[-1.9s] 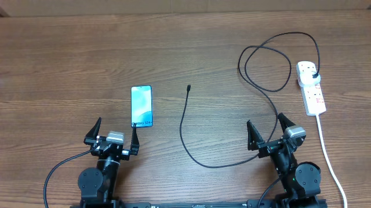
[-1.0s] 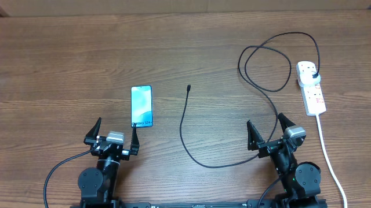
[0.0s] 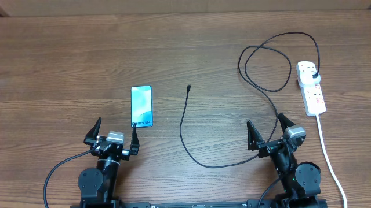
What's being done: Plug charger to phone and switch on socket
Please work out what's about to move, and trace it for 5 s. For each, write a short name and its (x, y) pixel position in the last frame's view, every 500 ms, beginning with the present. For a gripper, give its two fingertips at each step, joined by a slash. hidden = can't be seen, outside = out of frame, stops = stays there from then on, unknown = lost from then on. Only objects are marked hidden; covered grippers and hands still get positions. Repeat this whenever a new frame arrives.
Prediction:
robot's left gripper: (101, 119)/(133, 124) (101, 119)/(133, 124) (102, 120)/(134, 123) (101, 103)/(133, 108) (108, 71)/(139, 76) (117, 79)/(145, 76) (123, 90)/(150, 85) (126, 101)/(152, 97) (127, 99)/(152, 96) stops

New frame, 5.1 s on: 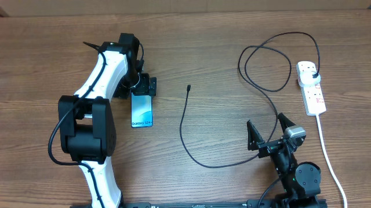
blue-screen smartphone: (141, 106) (141, 106) (141, 106) (141, 106) (141, 106) (142, 107) (145, 107) (146, 108) (146, 109) (147, 99) (164, 96)
robot's left gripper: (127, 97)/(152, 96) (128, 100)/(153, 96) (128, 104)/(153, 100) (128, 106)/(153, 102) (128, 107)/(152, 105) (132, 109)/(156, 108) (134, 110)/(156, 106) (136, 111)/(154, 105) (136, 112)/(154, 106) (137, 98)/(156, 92) (158, 98)/(175, 88)

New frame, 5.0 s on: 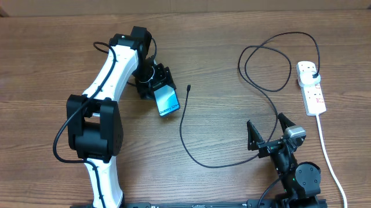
blue-screen smartphone: (164, 96) (174, 98) (176, 98) (182, 95) (188, 89) (180, 78) (175, 72) (173, 70) stops
robot's left gripper: (158, 98)/(175, 88) (167, 99)/(182, 87) (170, 99)/(185, 86) (177, 100)/(189, 83) (188, 96)/(196, 75) (186, 87)/(191, 65) (169, 80)/(171, 57) stops
robot's right gripper: (250, 122)/(279, 114) (250, 122)/(279, 114) (250, 122)/(279, 114) (250, 122)/(279, 114) (250, 122)/(279, 114) (250, 122)/(279, 114) (250, 122)/(279, 114) (250, 122)/(279, 114) (250, 122)/(279, 114) (247, 124)/(274, 115) (244, 127)/(271, 117)

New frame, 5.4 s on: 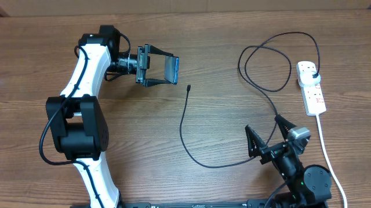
blue-screen smartphone: (171, 69) (170, 73) (169, 79) (171, 89) (172, 94) (172, 93) (172, 93) (177, 95) (177, 95) (181, 92) (192, 81)
robot's left gripper: (170, 79)/(172, 56) (168, 82)/(171, 59) (165, 88)/(170, 67) (165, 98)/(173, 80) (165, 101)/(173, 84) (167, 101)/(174, 83) (168, 101)/(176, 83) (173, 103)/(182, 85) (173, 103)/(182, 85) (173, 105)/(184, 81) (179, 74)/(190, 50)
robot's right gripper: (248, 126)/(276, 116) (253, 117)/(284, 107) (233, 99)/(258, 91) (209, 92)/(224, 96) (188, 97)/(201, 103) (178, 94)/(190, 100) (178, 94)/(187, 99) (179, 94)/(186, 98) (184, 96)/(184, 96) (185, 91)/(185, 91) (199, 82)/(199, 82)

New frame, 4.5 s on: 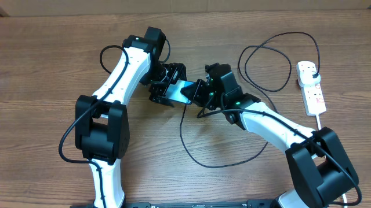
blue-screen smartphone: (181, 92) (192, 81) (209, 52) (210, 45) (201, 44) (192, 47) (188, 49) (186, 49) (177, 54) (162, 66) (149, 80)
robot's left gripper: (173, 105)/(184, 81) (179, 74)/(190, 50) (184, 64)/(189, 39) (183, 58)/(188, 37) (184, 47)/(187, 31) (184, 44)/(186, 33) (184, 40)/(185, 37) (185, 39)/(185, 38) (181, 38)/(181, 38) (154, 57)/(154, 57) (147, 70)/(147, 70)
robot's right gripper: (185, 91)/(185, 91) (199, 82)/(199, 82) (216, 55)/(216, 55) (215, 50)/(215, 50) (204, 48)/(204, 48) (192, 54)/(192, 54) (193, 55)/(193, 55) (193, 52)/(193, 56) (193, 45)/(193, 62) (209, 63)/(219, 80) (203, 85)/(218, 93)

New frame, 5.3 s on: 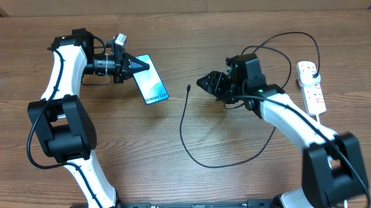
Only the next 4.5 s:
blue-screen smartphone: (150, 80) (151, 79) (151, 79) (151, 79) (151, 79) (151, 79) (151, 79) (151, 77) (151, 72) (159, 72)
black charger cable plug: (188, 88) (188, 88) (188, 88) (187, 88) (185, 89) (183, 90) (181, 90) (182, 85) (190, 77) (199, 85)
robot's left gripper: (148, 67)/(148, 66) (148, 66)/(149, 65) (148, 65)/(149, 65) (148, 65)/(149, 65) (148, 65)/(149, 65) (148, 65)/(149, 65) (148, 65)/(149, 65) (149, 64)/(149, 64) (149, 57)/(149, 57) (156, 58)/(156, 57)
robot's right gripper: (198, 84)/(210, 90) (189, 83)/(199, 88) (185, 89)/(193, 92) (184, 89)/(189, 92) (185, 90)/(188, 92) (179, 94)/(183, 97) (180, 95)/(180, 95) (182, 93)/(182, 94) (188, 84)/(188, 84) (203, 96)/(203, 96)

